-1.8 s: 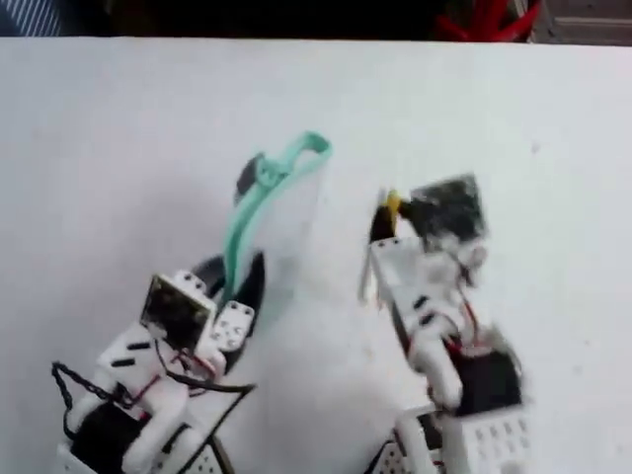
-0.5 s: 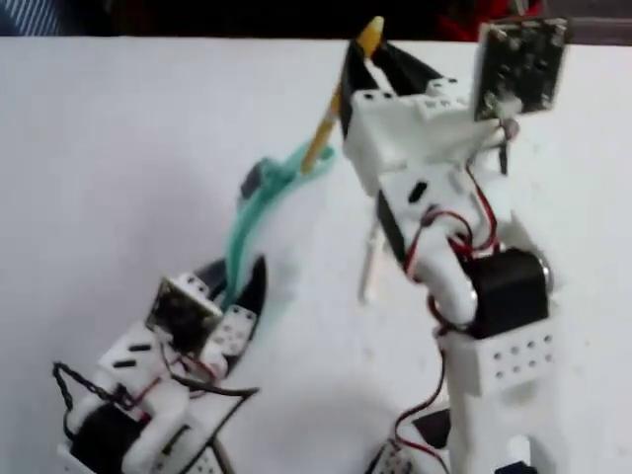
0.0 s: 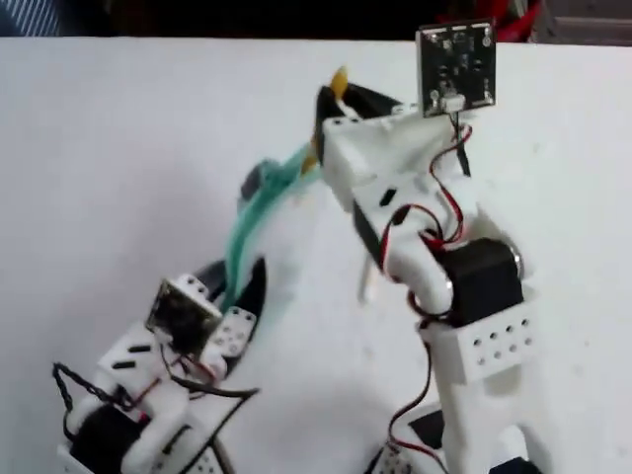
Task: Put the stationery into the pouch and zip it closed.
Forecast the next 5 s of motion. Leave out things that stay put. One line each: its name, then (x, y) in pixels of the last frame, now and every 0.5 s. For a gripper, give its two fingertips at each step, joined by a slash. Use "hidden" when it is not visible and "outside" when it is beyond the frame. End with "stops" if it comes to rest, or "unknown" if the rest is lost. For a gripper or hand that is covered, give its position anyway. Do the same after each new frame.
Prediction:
clear pouch with teal trim: (275, 243) (267, 249) (253, 257) stops
yellow pen: (323, 122) (312, 148) (296, 192) (278, 196) (276, 245) (283, 267) stops
pale pink pen: (374, 247) (374, 247) hidden hidden (374, 247) (374, 247) (374, 247) (374, 247) (368, 218) (363, 189) (343, 128)
left gripper: (242, 257)/(263, 256) (243, 264)/(279, 275) (227, 263)/(271, 272) stops
right gripper: (325, 87)/(344, 84) (314, 108)/(333, 105) (295, 148)/(313, 144) (275, 148)/(293, 143) (259, 183)/(298, 171) (334, 160)/(388, 157) (380, 161)/(425, 163) (369, 198)/(400, 196) (364, 172)/(389, 170) (359, 146)/(378, 144) (345, 86)/(367, 84)

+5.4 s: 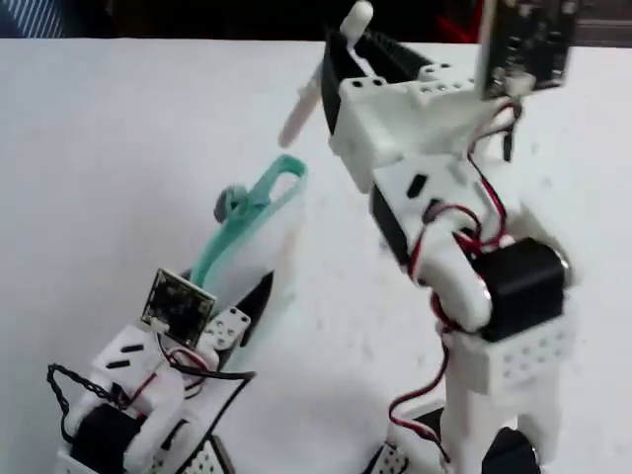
pale pink pen: (325, 74) (311, 97) (310, 133) (279, 159) (278, 187) (265, 247) (263, 257) stops
right gripper: (333, 32)/(359, 29) (321, 58)/(347, 57) (319, 91)/(343, 89) (278, 114)/(300, 111) (277, 137)/(300, 132) (281, 133)/(326, 126) (393, 178)/(420, 163) (403, 249)/(410, 227) (369, 207)/(381, 188) (335, 166)/(352, 150) (303, 140)/(324, 127)

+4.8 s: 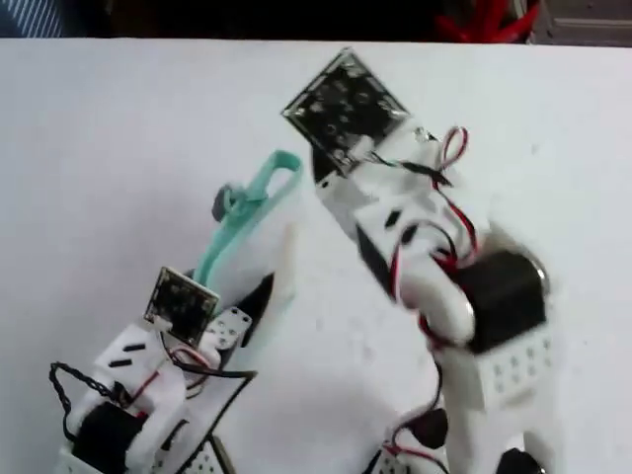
clear pouch with teal trim: (249, 256) (249, 256) (249, 256) (249, 257) (249, 257) (248, 258) (246, 261) (245, 265) (244, 269) (244, 263) (244, 260)
yellow pen: (283, 268) (283, 269) (282, 270) (282, 271) (281, 272) (279, 273) (276, 274) (273, 273) (271, 272) (273, 269) (276, 266)
pale pink pen: (263, 257) (263, 257) (263, 257) (263, 257) (263, 257) hidden hidden hidden (257, 274) (257, 269) (257, 265)
light blue marker: hidden hidden (279, 158) (283, 185) hidden hidden hidden hidden hidden hidden hidden
left gripper: (228, 264)/(275, 272) (228, 264)/(275, 272) (228, 264)/(275, 272) (228, 264)/(275, 272) (228, 264)/(275, 273) (233, 263)/(266, 269) (235, 260)/(257, 264) (229, 255)/(252, 262) (223, 250)/(248, 259) (219, 250)/(241, 252) (215, 252)/(236, 252)
right gripper: (315, 141)/(335, 126) (286, 139)/(309, 128) (257, 137)/(283, 129) (263, 167)/(292, 153) (261, 152)/(301, 132) (234, 170)/(271, 151) (216, 187)/(246, 171) (221, 186)/(245, 173) (226, 185)/(243, 175) (260, 156)/(274, 149) (325, 115)/(338, 110)

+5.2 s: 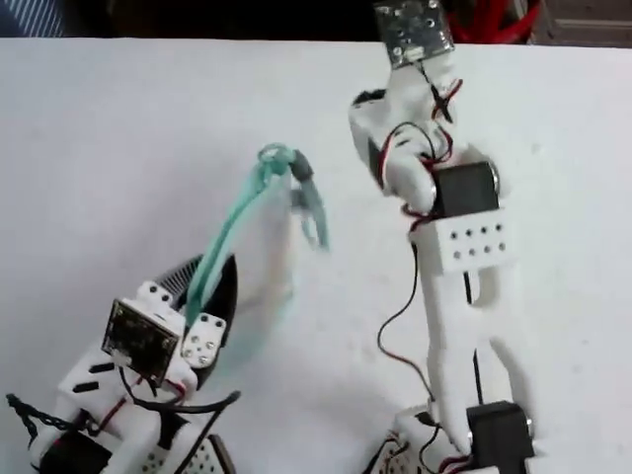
clear pouch with teal trim: (245, 260) (260, 240) (275, 219) (283, 225) (281, 269) (280, 244) (273, 245) (276, 244) (280, 240) (284, 237) (288, 234)
yellow pen: (276, 265) hidden hidden hidden (291, 244) (291, 222) (291, 226) (281, 224) (269, 220) (258, 216) (261, 216)
pale pink pen: (257, 265) hidden hidden hidden (269, 267) (267, 240) (275, 241) (276, 240) (274, 237) (274, 235) (280, 231)
light blue marker: hidden hidden hidden hidden (281, 223) (281, 203) (277, 207) (280, 205) (285, 199) (289, 195) (292, 192)
dark red pen: hidden hidden hidden hidden (237, 259) (235, 239) (235, 235) (237, 233) (238, 231) (240, 229) (244, 226)
left gripper: (214, 253)/(234, 253) (236, 234)/(254, 238) (258, 215)/(274, 222) (273, 226)/(291, 244) (279, 283)/(304, 321) (262, 245)/(294, 284) (276, 246)/(305, 288) (234, 238)/(267, 269) (176, 227)/(215, 241) (131, 220)/(175, 221) (138, 231)/(179, 230)
right gripper: (359, 96)/(372, 92) (376, 145)/(389, 143) (393, 195)/(406, 194) (403, 224)/(417, 224) (404, 224)/(417, 224) (392, 250)/(413, 238) (359, 260)/(389, 243) (363, 243)/(395, 229) (378, 221)/(410, 211) (389, 204)/(419, 199) (395, 204)/(412, 200)

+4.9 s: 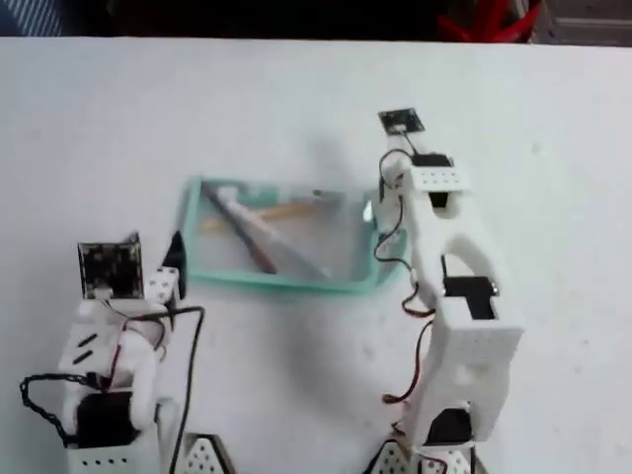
clear pouch with teal trim: (283, 237) (307, 221) (323, 218) stops
yellow pen: (257, 217) (278, 211) (294, 204) stops
pale pink pen: (275, 233) (297, 222) (316, 216) stops
light blue marker: (289, 195) (304, 182) (322, 178) stops
dark red pen: (239, 227) (265, 223) (281, 217) stops
left gripper: (137, 231)/(179, 230) (139, 231)/(181, 230) (139, 223)/(193, 224) (106, 275)/(180, 278) (86, 316)/(137, 317) (107, 287)/(113, 287) (130, 273)/(137, 274) (150, 287)/(158, 288) (151, 316)/(159, 317) stops
right gripper: (387, 209)/(405, 205) (428, 181)/(442, 180) (429, 198)/(450, 198) (467, 204)/(494, 200) (464, 260)/(478, 256) (446, 290)/(455, 288) (429, 271)/(437, 270) (400, 270)/(409, 267) (396, 325)/(406, 321) stops

